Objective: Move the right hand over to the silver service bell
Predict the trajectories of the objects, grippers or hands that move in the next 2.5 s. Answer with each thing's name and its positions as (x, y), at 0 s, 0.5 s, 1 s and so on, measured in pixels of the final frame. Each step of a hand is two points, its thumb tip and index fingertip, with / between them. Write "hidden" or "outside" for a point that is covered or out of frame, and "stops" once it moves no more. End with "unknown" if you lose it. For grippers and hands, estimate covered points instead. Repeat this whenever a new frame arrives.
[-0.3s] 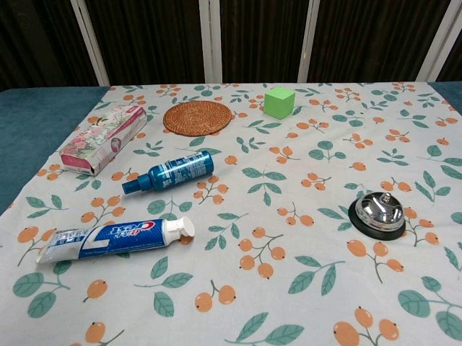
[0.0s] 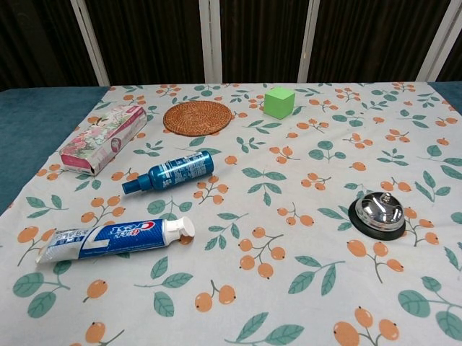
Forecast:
right robot hand with orange fingertips: outside outside outside (449, 184)/(420, 149) (424, 224)/(374, 189) (419, 223)/(371, 191)

